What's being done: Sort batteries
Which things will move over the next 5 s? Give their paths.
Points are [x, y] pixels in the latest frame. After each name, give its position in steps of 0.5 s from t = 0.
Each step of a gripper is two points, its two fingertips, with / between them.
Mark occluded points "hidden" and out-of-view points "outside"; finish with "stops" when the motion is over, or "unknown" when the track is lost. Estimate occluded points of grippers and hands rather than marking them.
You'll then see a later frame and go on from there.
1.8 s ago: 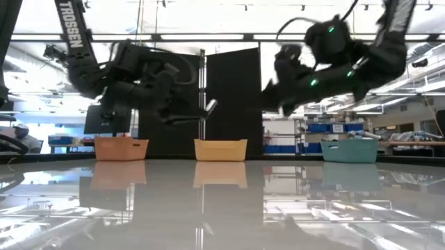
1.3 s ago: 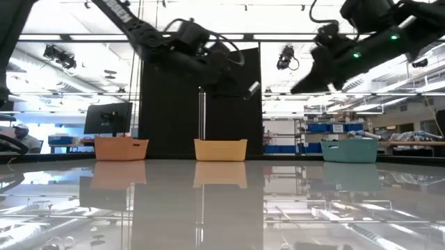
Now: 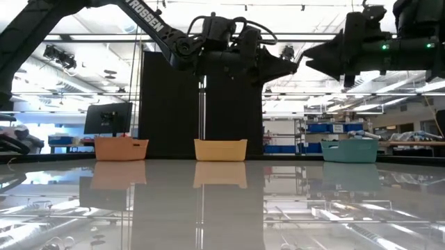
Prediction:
silver cylindrical battery: [298, 61] [304, 58] [308, 54] [309, 53] [307, 52] [303, 51] [294, 50] [286, 57] [307, 77] [327, 118] hidden
robot's left gripper: [293, 69]/[293, 68] [302, 58]/[302, 56] [307, 57]/[307, 56] [307, 57]/[307, 55] [305, 61]/[306, 59] [281, 61]/[282, 61] [237, 66]/[237, 66] [200, 72]/[200, 72] [177, 81]/[177, 81] [166, 75]/[166, 75] [158, 76]/[158, 76]
robot's right gripper: [302, 56]/[305, 65] [304, 44]/[305, 53] [304, 42]/[305, 49] [305, 43]/[305, 46] [305, 42]/[306, 45] [305, 41]/[305, 44] [301, 41]/[301, 43] [281, 47]/[282, 49] [308, 68]/[310, 69] [325, 115]/[328, 115] [337, 143]/[340, 142]

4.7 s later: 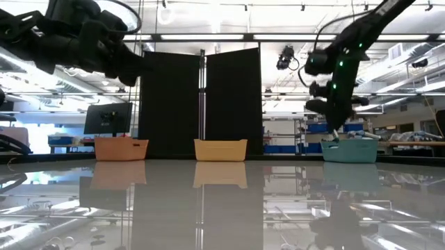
robot's left gripper: [162, 72]/[162, 72] [158, 76]/[158, 76] [157, 77]/[157, 77] [157, 77]/[157, 77] [157, 77]/[157, 77] [158, 73]/[158, 73] [160, 60]/[160, 60] [162, 61]/[162, 61] [158, 63]/[158, 63] [143, 70]/[143, 70] [126, 81]/[126, 81]
robot's right gripper: [330, 130]/[334, 129] [341, 149]/[344, 148] [339, 151]/[344, 149] [339, 147]/[343, 145] [331, 144]/[331, 144] [299, 124]/[299, 124] [282, 104]/[282, 104] [295, 94]/[295, 94] [306, 95]/[306, 95] [307, 91]/[307, 91] [309, 91]/[309, 91]

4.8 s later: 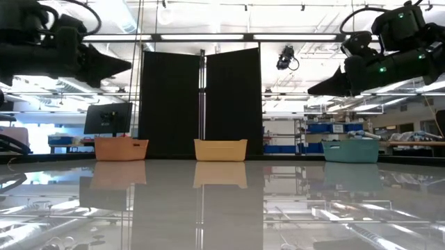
robot's left gripper: [134, 71]/[134, 71] [126, 85]/[126, 85] stops
robot's right gripper: [308, 92]/[308, 92] [312, 85]/[312, 85] [312, 77]/[312, 77] [327, 82]/[327, 82] [338, 85]/[338, 85] [336, 97]/[336, 97] stops

